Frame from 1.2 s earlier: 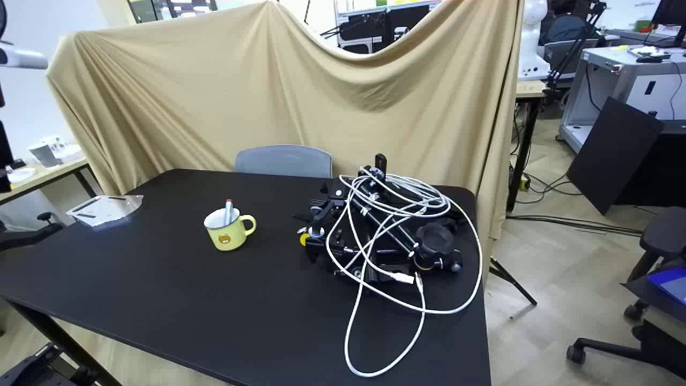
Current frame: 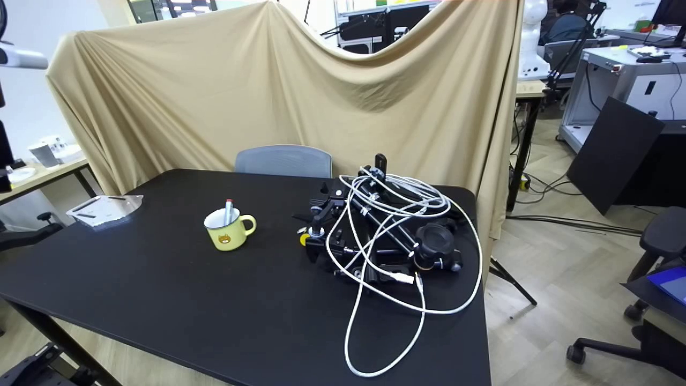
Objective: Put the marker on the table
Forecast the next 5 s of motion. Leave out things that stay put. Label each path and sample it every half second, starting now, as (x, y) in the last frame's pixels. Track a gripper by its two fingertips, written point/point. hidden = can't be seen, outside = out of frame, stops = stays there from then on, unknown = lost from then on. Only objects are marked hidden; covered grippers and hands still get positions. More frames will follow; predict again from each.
gripper: (1, 191)/outside (81, 183)/(53, 175) (168, 166)/(138, 163) (188, 164)/(159, 162) (217, 182)/(189, 180) (239, 182)/(211, 184) (232, 183)/(205, 183) (239, 199)/(211, 200) (245, 202)/(216, 205) (239, 201)/(219, 203) (234, 203)/(227, 204)

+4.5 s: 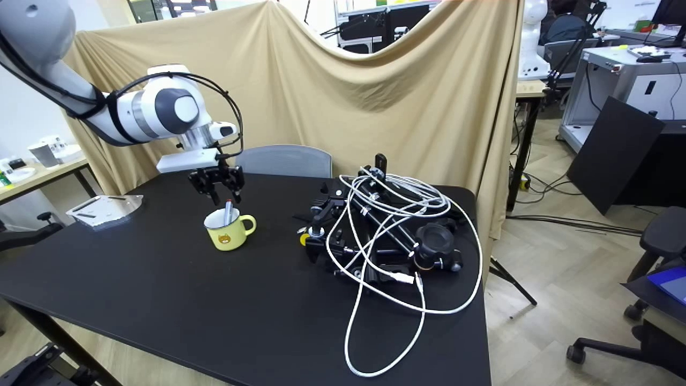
white marker with red cap: (226, 222) (223, 215) (219, 208) (207, 201) (209, 207) (219, 222) (228, 237) (233, 250) (235, 263) (238, 266) (242, 272)
gripper: (239, 201)/(220, 204) (234, 203)/(227, 204) (230, 194)/(223, 195) (215, 178)/(207, 179) (219, 182)/(211, 182) (236, 201)/(229, 200) (247, 217)/(240, 214) (252, 232)/(246, 229) (254, 246)/(249, 242) (259, 250)/(253, 246) (264, 253)/(254, 246)

